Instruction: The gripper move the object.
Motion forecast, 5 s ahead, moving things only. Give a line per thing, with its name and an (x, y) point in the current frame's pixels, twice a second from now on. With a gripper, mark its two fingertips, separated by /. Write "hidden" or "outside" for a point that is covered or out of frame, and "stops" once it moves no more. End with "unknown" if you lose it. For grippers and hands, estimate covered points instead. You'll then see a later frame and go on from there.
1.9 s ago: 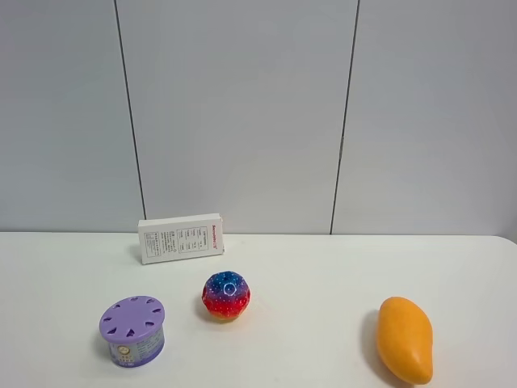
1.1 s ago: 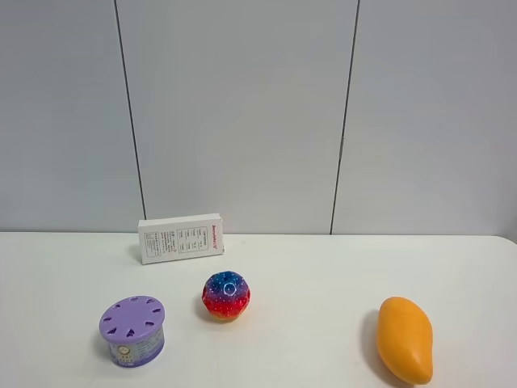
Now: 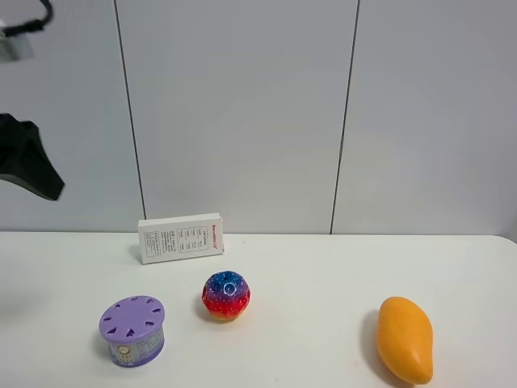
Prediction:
purple air freshener can: (132, 331) (132, 331) (132, 331) (131, 331) (129, 331) (126, 327) (140, 264) (188, 213) (226, 241) (264, 269) (296, 293)
black robot gripper: (57, 200)/(48, 198) (115, 268)/(73, 257) (156, 320)/(92, 302) (157, 328)/(97, 311) (156, 332)/(100, 316) (155, 331)/(103, 316) (169, 266)/(117, 253) (216, 213)/(165, 200) (252, 245)/(205, 229) (289, 277)/(245, 258) (320, 303)/(278, 282)

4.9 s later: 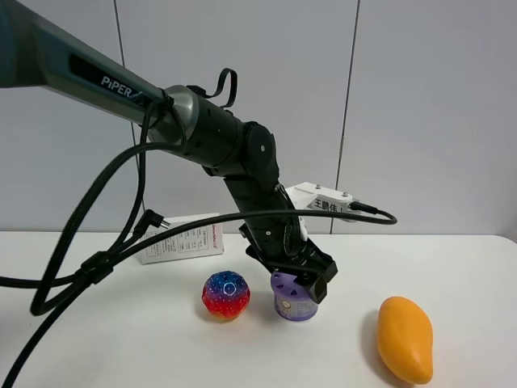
black robot gripper: (319, 303)/(279, 283) (327, 304)/(277, 280) (315, 261)/(263, 240) (294, 210)/(241, 194) (193, 216)/(137, 202) (97, 222)/(37, 209) outside outside outside outside outside

